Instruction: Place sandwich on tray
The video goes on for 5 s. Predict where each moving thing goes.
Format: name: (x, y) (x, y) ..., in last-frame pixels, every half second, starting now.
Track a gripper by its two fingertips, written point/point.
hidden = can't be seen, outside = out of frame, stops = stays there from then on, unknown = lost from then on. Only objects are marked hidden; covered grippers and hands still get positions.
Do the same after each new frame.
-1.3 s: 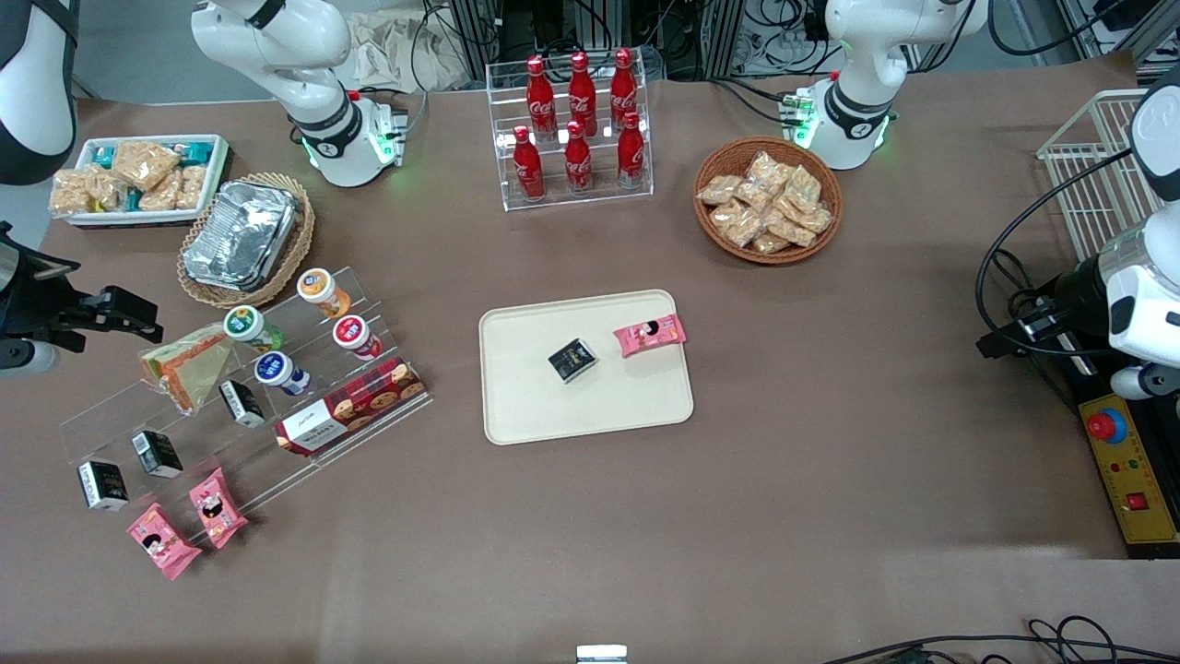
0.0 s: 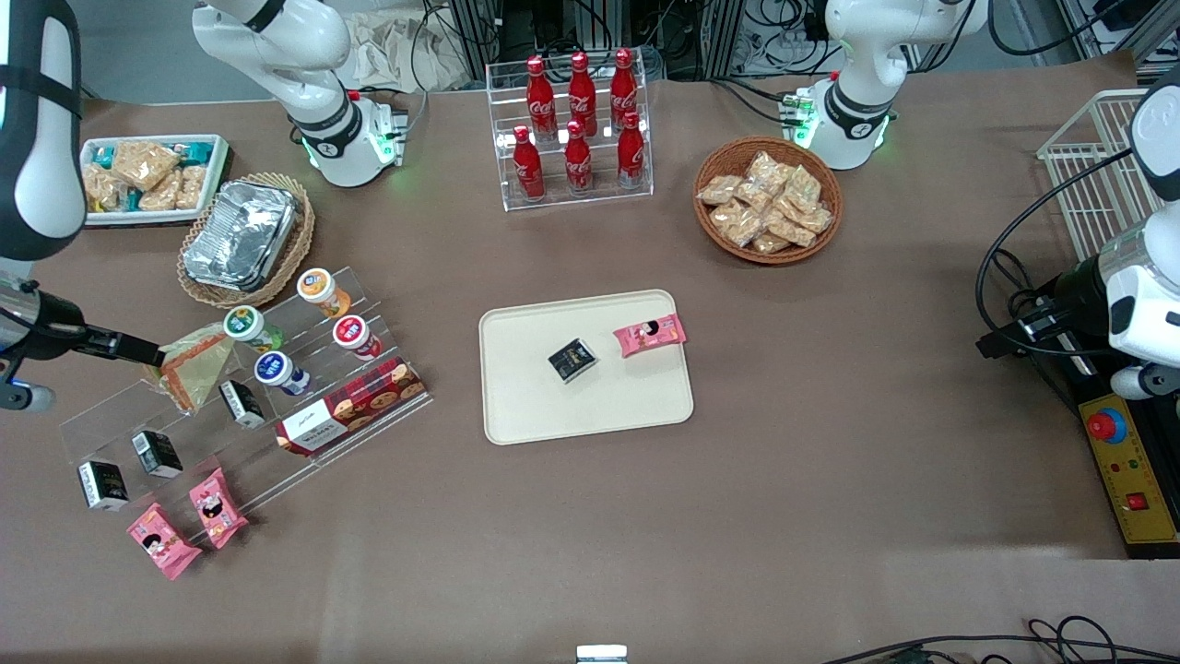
wrapped triangular sandwich: (188, 367) (188, 367) (188, 367) (194, 357) (200, 346) (240, 326) (416, 302) (523, 356) (560, 386) (580, 408) (578, 413)
gripper: (102, 348)/(159, 360) (128, 349)/(179, 364) (157, 354)/(204, 367) (169, 364)/(190, 369) (138, 345)/(150, 347) (223, 323)/(235, 326) (410, 293)/(420, 300) (517, 354)/(522, 363) (561, 392)/(565, 402) (570, 402)/(573, 411) (571, 407)/(576, 421)

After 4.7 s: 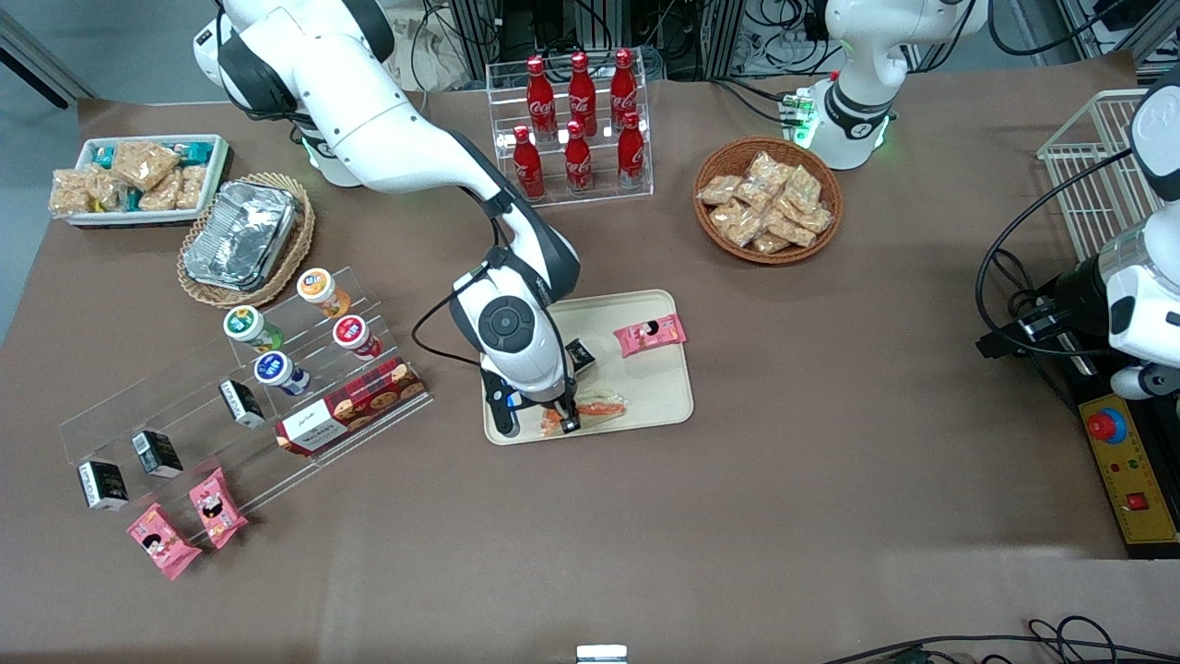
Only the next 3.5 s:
gripper: (571, 407)/(575, 416) (567, 403)/(576, 430) (561, 397)/(576, 442) (547, 384)/(571, 427) (515, 353)/(556, 388) (432, 337)/(483, 358) (297, 324)/(357, 326) (164, 309)/(235, 302)

